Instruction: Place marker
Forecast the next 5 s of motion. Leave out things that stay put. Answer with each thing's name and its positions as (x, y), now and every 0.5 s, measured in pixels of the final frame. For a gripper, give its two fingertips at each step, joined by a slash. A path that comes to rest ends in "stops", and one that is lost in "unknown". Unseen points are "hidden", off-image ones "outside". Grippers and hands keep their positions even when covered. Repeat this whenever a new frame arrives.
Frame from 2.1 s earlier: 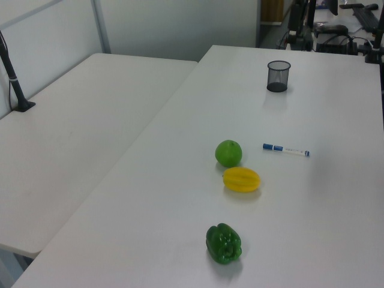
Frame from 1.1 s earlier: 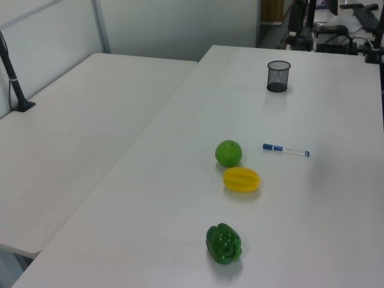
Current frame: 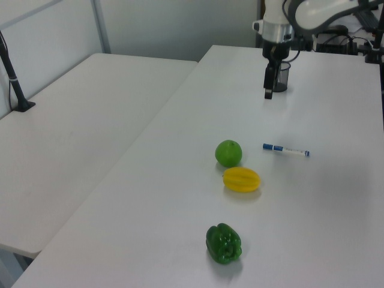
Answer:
blue and white marker: (286, 150) (286, 150) (286, 150) (286, 150) (286, 149) (286, 147) (284, 137) (280, 100) (275, 58) (274, 36) (270, 20)
gripper: (274, 85)/(269, 98) (277, 113)/(274, 126) (278, 133)/(277, 143) (278, 140)/(278, 150) (280, 145)/(280, 151) (280, 146)/(280, 151) (278, 140)/(277, 143) (273, 98)/(272, 101) (269, 56)/(268, 57) (271, 30)/(269, 31) (266, 17)/(264, 17)

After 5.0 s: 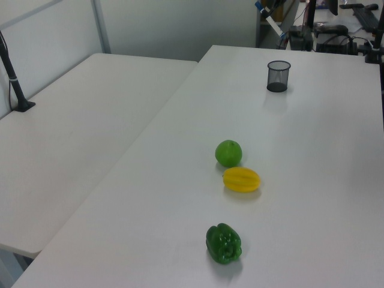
blue and white marker: (270, 20) (272, 28) (274, 37) (276, 51) (276, 55) (277, 61) (276, 73) stops
gripper: (266, 17)/(264, 17) (269, 22)/(266, 23) (272, 32)/(270, 34) (274, 46)/(271, 47) (274, 50)/(271, 52) (276, 50)/(270, 53) (280, 46)/(267, 53) (281, 42)/(267, 49) (289, 31)/(275, 36) (291, 21)/(276, 24) (291, 28)/(275, 32)

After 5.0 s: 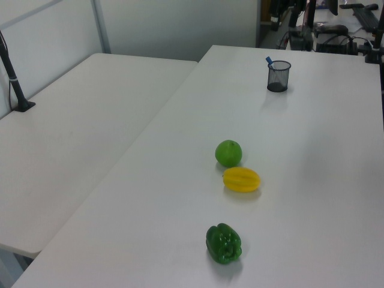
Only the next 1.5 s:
gripper: (291, 28)/(275, 32) (289, 38)/(275, 47) (290, 35)/(284, 45) (297, 31)/(291, 41)

